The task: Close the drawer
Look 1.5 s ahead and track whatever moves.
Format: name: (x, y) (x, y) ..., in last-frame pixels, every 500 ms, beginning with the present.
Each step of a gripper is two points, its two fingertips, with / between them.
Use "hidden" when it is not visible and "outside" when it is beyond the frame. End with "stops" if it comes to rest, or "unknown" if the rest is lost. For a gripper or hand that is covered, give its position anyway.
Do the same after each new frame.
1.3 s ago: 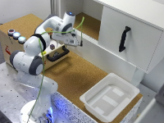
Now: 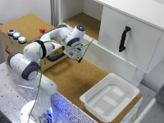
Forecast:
gripper: (75, 56)/(68, 51) (75, 54)/(68, 49) (74, 55)/(67, 50) (75, 56)/(71, 52)

